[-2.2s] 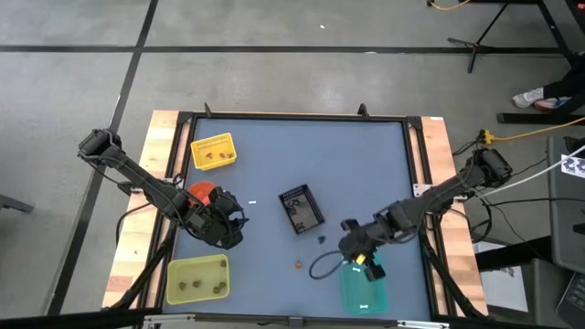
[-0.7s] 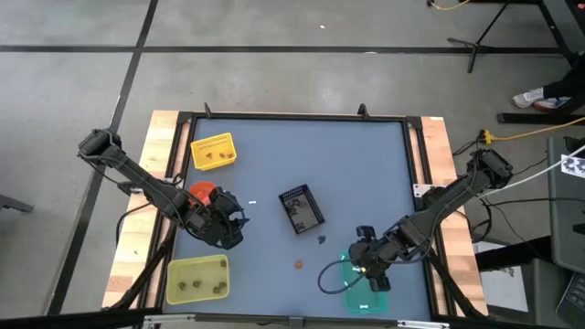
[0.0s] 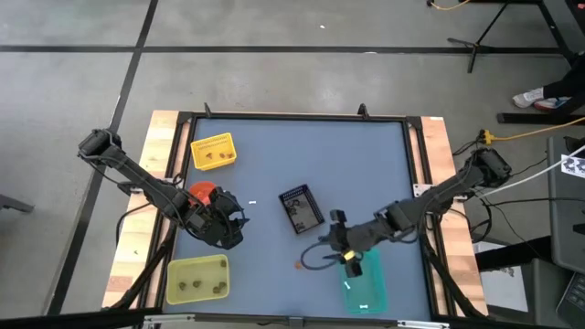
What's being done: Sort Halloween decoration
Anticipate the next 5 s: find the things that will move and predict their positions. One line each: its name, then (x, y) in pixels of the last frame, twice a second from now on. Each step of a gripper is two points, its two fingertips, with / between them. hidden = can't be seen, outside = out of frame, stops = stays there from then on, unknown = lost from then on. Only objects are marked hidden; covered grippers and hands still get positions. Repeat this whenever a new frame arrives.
small orange pumpkin: (298, 265) hidden hidden hidden hidden hidden hidden hidden (258, 214) stops
robot's right gripper: (323, 259)/(320, 246) (303, 273)/(297, 261) (299, 276)/(292, 265) (301, 273)/(294, 263) (301, 270)/(295, 261) (300, 268)/(296, 263) (289, 262)/(286, 256) (270, 222)/(269, 216) (256, 215)/(256, 209) stops

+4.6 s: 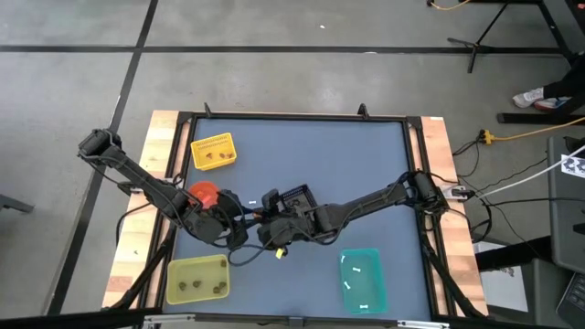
robot's left gripper: (256, 212)/(260, 220) (254, 210)/(258, 219) (253, 208)/(257, 217) (253, 208)/(257, 216) (255, 212)/(256, 215) (254, 212)/(255, 214) (248, 209)/(249, 211) (212, 196)/(213, 198) (206, 195)/(208, 198) (207, 195)/(211, 203) (232, 196)/(236, 204)
robot's right gripper: (255, 217)/(254, 212) (255, 218)/(254, 212) (254, 220)/(253, 214) (250, 218)/(250, 212) (250, 218)/(250, 212) (250, 220)/(249, 209) (256, 221)/(254, 206) (272, 223)/(270, 209) (284, 220)/(281, 205) (312, 207)/(310, 192) (341, 189)/(343, 174)

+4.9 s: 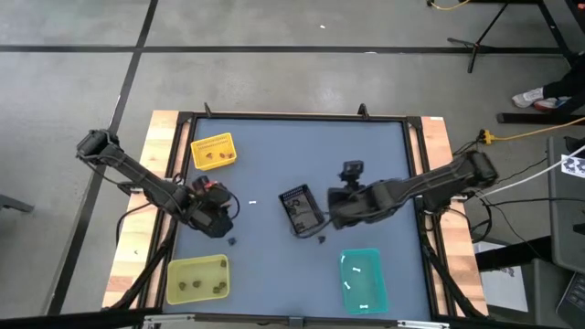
small white bone: (252, 202) hidden hidden hidden hidden hidden hidden hidden hidden hidden (314, 175)
robot's left gripper: (225, 197)/(230, 205) (253, 189)/(256, 197) (252, 198)/(253, 206) (250, 201)/(251, 208) (249, 204)/(250, 207) (249, 205)/(250, 206) (260, 203)/(260, 204) (278, 208)/(278, 209) (301, 192)/(302, 193) (313, 175)/(313, 176) (314, 177)/(314, 178)
robot's right gripper: (337, 190)/(338, 174) (346, 191)/(350, 177) (345, 198)/(348, 183) (345, 199)/(348, 184) (345, 201)/(348, 186) (342, 204)/(345, 189) (334, 213)/(335, 197) (319, 208)/(322, 193) (315, 186)/(320, 178) (315, 181)/(320, 173) (310, 176)/(317, 168)

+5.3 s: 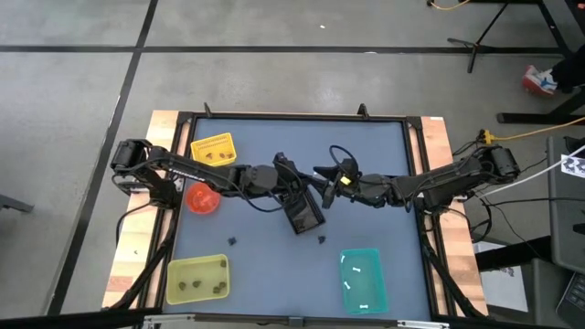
robot's left gripper: (314, 178)/(314, 179) (314, 178)/(314, 179) (314, 178)/(314, 178) (314, 178)/(315, 181) (304, 188)/(306, 197) (300, 200)/(300, 208) (300, 200)/(300, 209) (299, 203)/(300, 211) (299, 203)/(300, 211) (267, 227)/(268, 235) (235, 234)/(237, 243)
robot's right gripper: (307, 176)/(314, 168) (309, 174)/(312, 170) (310, 172)/(311, 171) (310, 172)/(311, 171) (307, 190)/(308, 189) (329, 248)/(328, 247) (350, 278)/(349, 277) (352, 278)/(351, 274) (353, 281)/(350, 271) (352, 279)/(349, 269) (346, 272)/(344, 262)

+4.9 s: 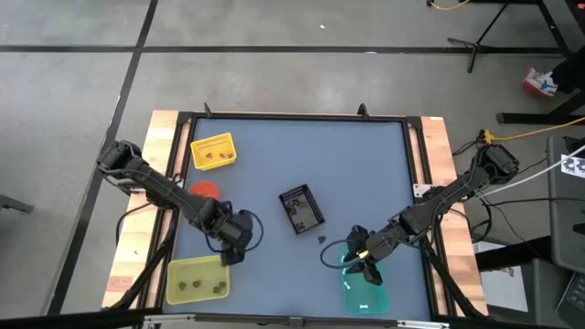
yellow-green plastic tray: (198, 279) (198, 279) (198, 279) (194, 274) (190, 269) (191, 271) stops

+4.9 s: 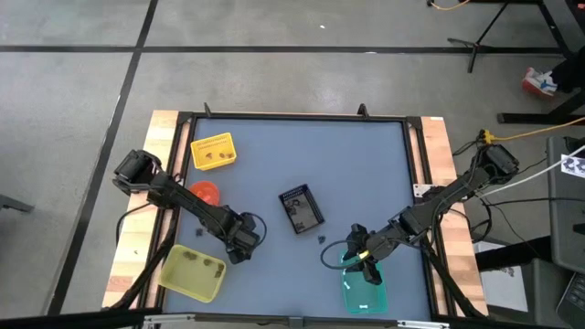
robot's left gripper: (233, 235)/(234, 238) (217, 223)/(219, 228) (196, 224)/(200, 228) (189, 233)/(197, 238) (192, 233)/(201, 236) (197, 229)/(206, 231) (194, 231)/(204, 232) (196, 233)/(205, 233) stops

